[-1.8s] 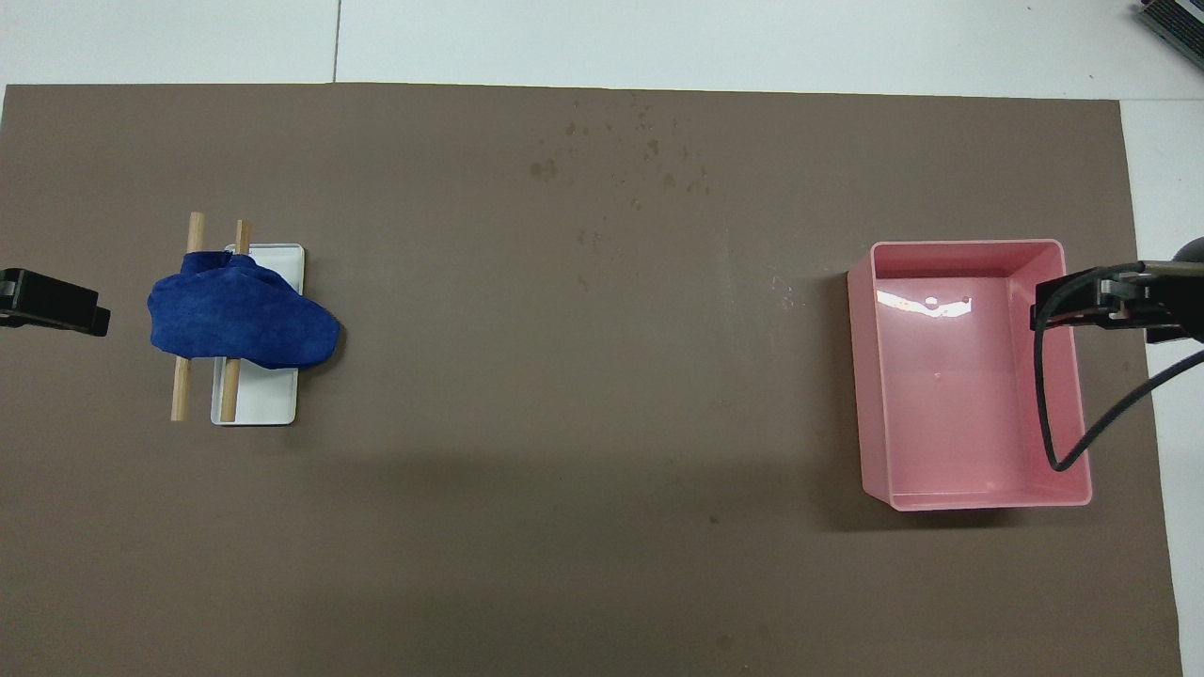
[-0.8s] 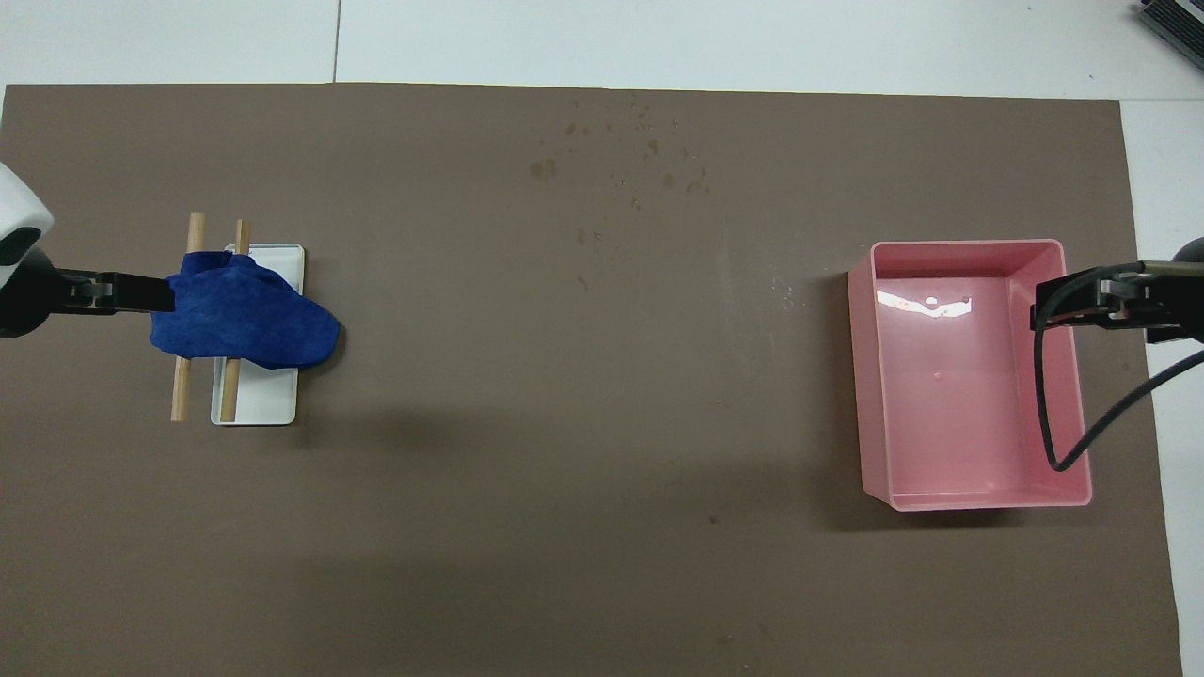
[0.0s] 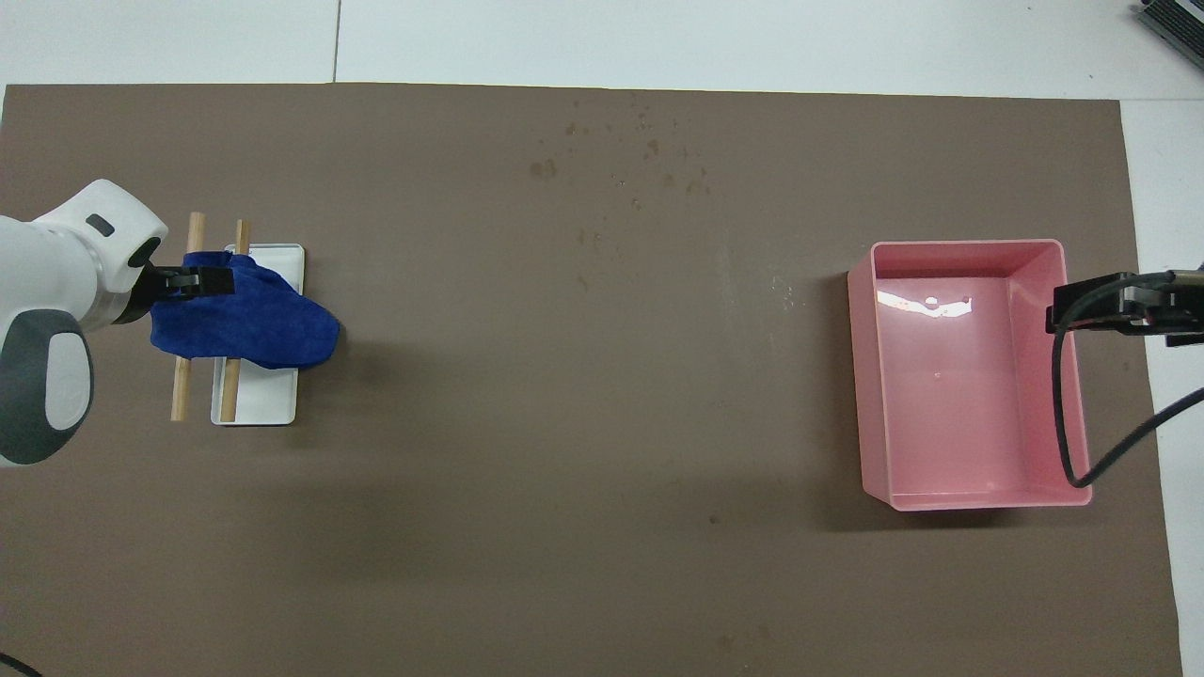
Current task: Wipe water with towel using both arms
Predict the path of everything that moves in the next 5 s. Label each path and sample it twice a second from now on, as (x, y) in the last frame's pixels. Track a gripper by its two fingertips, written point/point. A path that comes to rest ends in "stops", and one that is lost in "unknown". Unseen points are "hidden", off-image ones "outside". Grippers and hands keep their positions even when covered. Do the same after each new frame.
blue towel: (239, 314) (239, 314) (239, 312) (238, 309) (236, 307) (229, 303) (252, 310) (353, 310) (461, 304) (563, 290) (608, 274)
robot's left gripper: (217, 283)/(135, 290) (214, 289)/(158, 297) (201, 290)/(169, 294) (186, 285)/(175, 287) (187, 285)/(175, 286) (180, 277)/(169, 279) (182, 272)/(171, 276) (312, 272)/(306, 284) (413, 262)/(412, 277) (520, 244)/(522, 260) (560, 234)/(564, 251)
robot's right gripper: (1167, 333)/(1054, 321) (1173, 334)/(1059, 322) (1159, 339)/(1050, 326) (1135, 321)/(1033, 306) (1131, 301)/(1029, 285) (1132, 315)/(1026, 299) (1131, 325)/(1024, 310) (1091, 325)/(992, 307) (907, 325)/(830, 268) (754, 308)/(720, 204) (649, 305)/(647, 197)

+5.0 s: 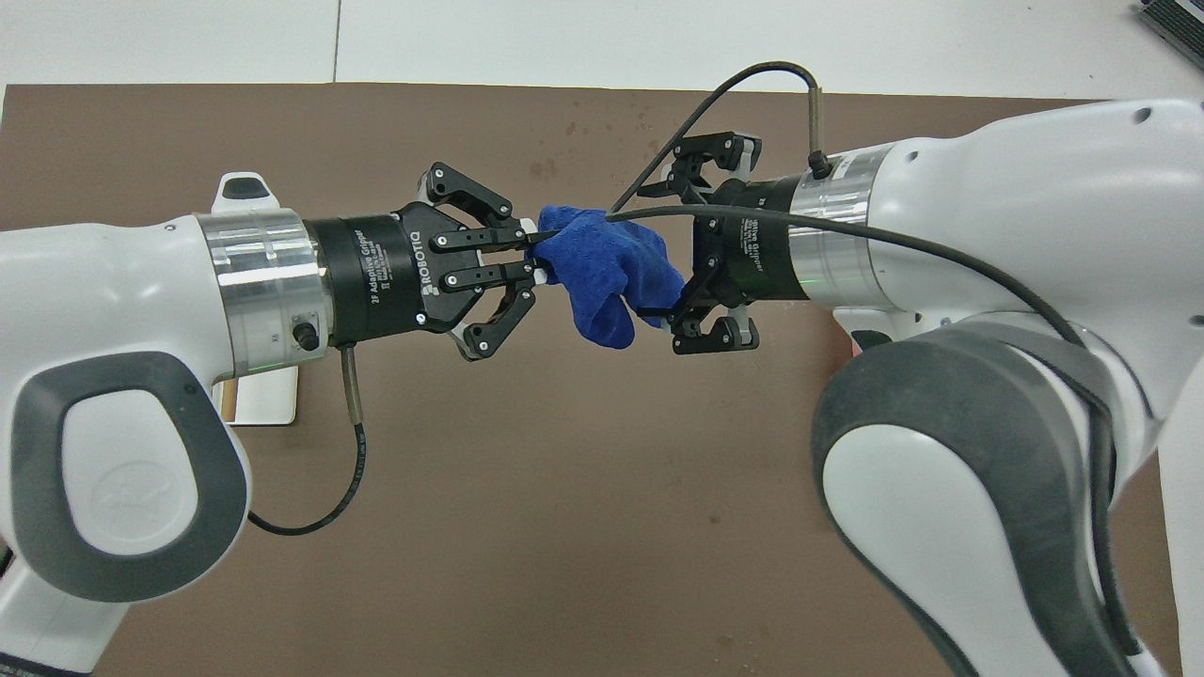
blue towel: (609, 273) (628, 291) (627, 279) (640, 240) (694, 229) (730, 257) (762, 312) (780, 379) (769, 435) (749, 461) (813, 435)
robot's left gripper: (564, 234)/(568, 250) (605, 246)/(610, 262) (594, 240)/(599, 255) (529, 188)/(554, 288) (440, 182)/(422, 284) (329, 266)/(247, 310) (211, 320)/(108, 322) (183, 312)/(81, 309) (181, 318)/(80, 314) (166, 318)/(62, 315) (166, 318)/(62, 315)
robot's right gripper: (645, 309)/(644, 202) (620, 338)/(619, 251) (621, 283)/(622, 259) (642, 242)/(642, 223) (698, 224)/(694, 210) (732, 247)/(723, 239) (789, 330)/(778, 325) (819, 417)/(807, 413) (800, 481)/(788, 475) (770, 497)/(758, 491) (819, 448)/(806, 440)

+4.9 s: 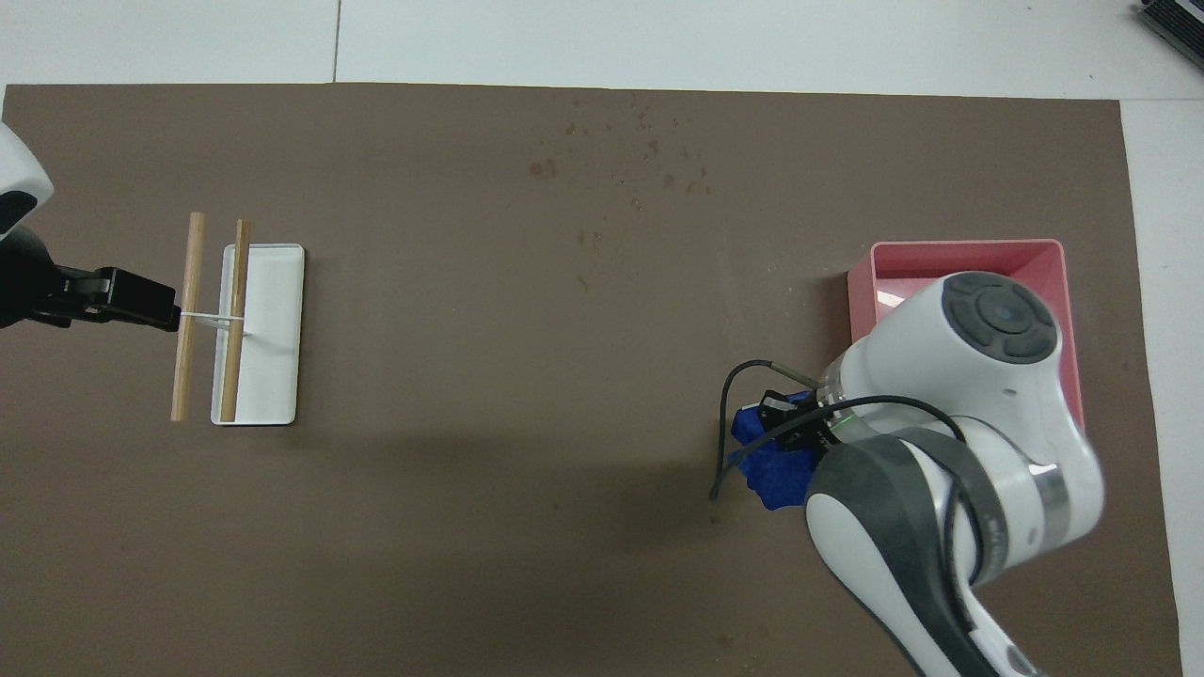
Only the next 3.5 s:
blue towel: (779, 451) (917, 386) (945, 371) (962, 362) (947, 368) (952, 385) stops
robot's right gripper: (793, 461)/(780, 454) (926, 394)/(911, 389) (1010, 373)/(995, 371) (979, 365)/(965, 363) (991, 360)/(945, 355) (1068, 317)/(982, 305) (1146, 294)/(1042, 278) (1152, 314)/(1045, 296)

